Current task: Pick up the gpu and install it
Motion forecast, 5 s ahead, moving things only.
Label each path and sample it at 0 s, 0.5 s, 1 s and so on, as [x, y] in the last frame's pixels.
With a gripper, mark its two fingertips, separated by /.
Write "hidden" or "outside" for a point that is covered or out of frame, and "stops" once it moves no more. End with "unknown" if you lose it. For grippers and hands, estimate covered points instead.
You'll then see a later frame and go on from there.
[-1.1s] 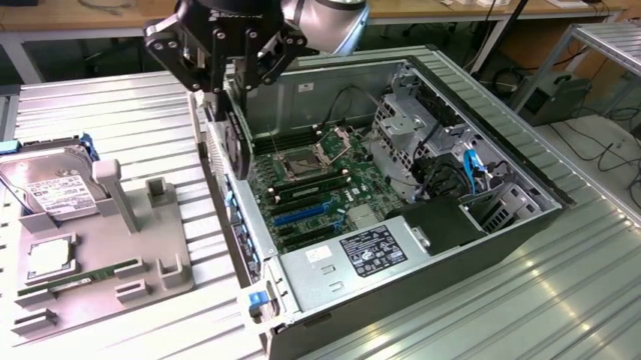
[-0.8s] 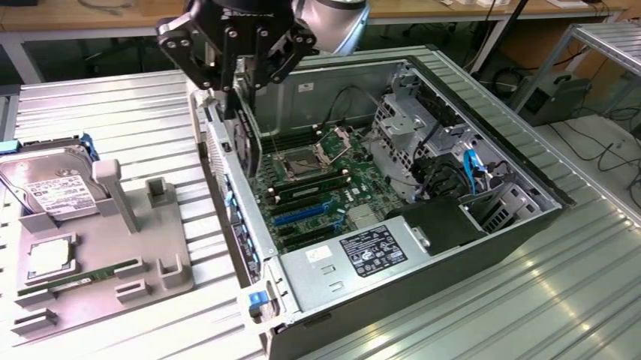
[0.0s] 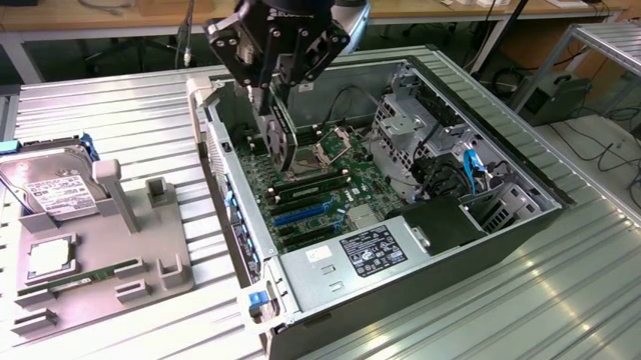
graphics card with black fan: [273, 124] [289, 124] [305, 125] [321, 125] [337, 126] stops
gripper: [279, 110]/[265, 112] [299, 113]/[285, 115] [315, 117]/[303, 118] [332, 120]/[320, 122] [346, 123]/[335, 124] stops

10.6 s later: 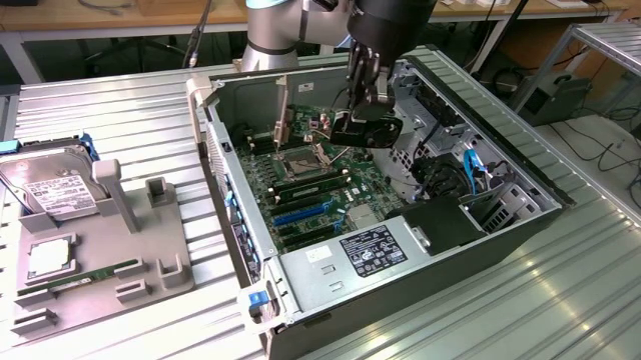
graphics card with black fan: [342, 127] [340, 130] [338, 133] [337, 136] [334, 142] [330, 148] [326, 154] [323, 160] [318, 167] [314, 174] [309, 181]
gripper: [350, 122]/[352, 131] [349, 123]/[352, 132] [348, 123]/[352, 132] [346, 126]/[351, 135] [344, 131]/[350, 139] [341, 136]/[347, 145] [336, 142]/[341, 151] [331, 149]/[336, 157] [327, 155]/[332, 164] [322, 161]/[327, 170] [317, 167]/[321, 176]

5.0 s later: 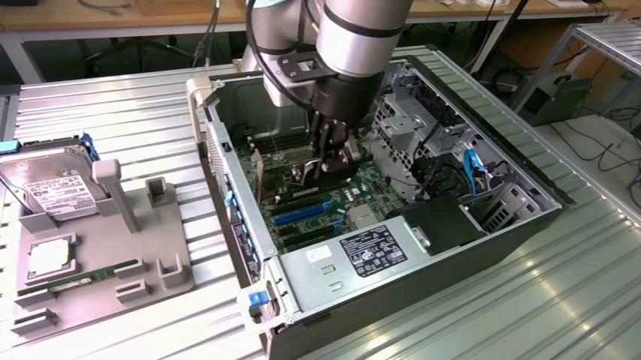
graphics card with black fan: [309, 181] [308, 185] [306, 188] [304, 192] [302, 195] [302, 197] [300, 201] [299, 205] stops
gripper: [317, 167]/[321, 176] [315, 174]/[320, 183] [314, 180]/[319, 189] [310, 184]/[315, 193] [309, 187]/[313, 196] [308, 188]/[312, 196] [306, 194]/[310, 203] [304, 199]/[308, 207] stops

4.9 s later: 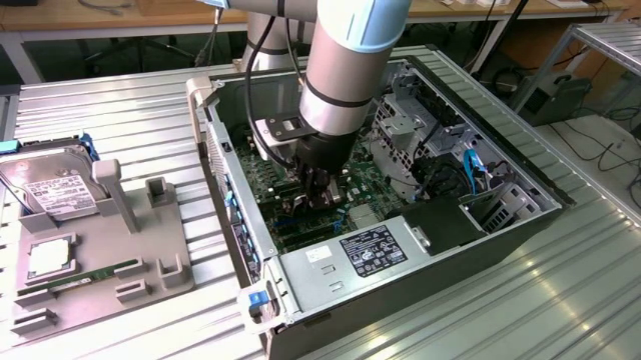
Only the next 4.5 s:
gripper: [303, 201]/[307, 209] [303, 198]/[309, 210] [304, 187]/[311, 200] [304, 187]/[305, 190] [301, 190]/[301, 190] [298, 193]/[298, 193] stops

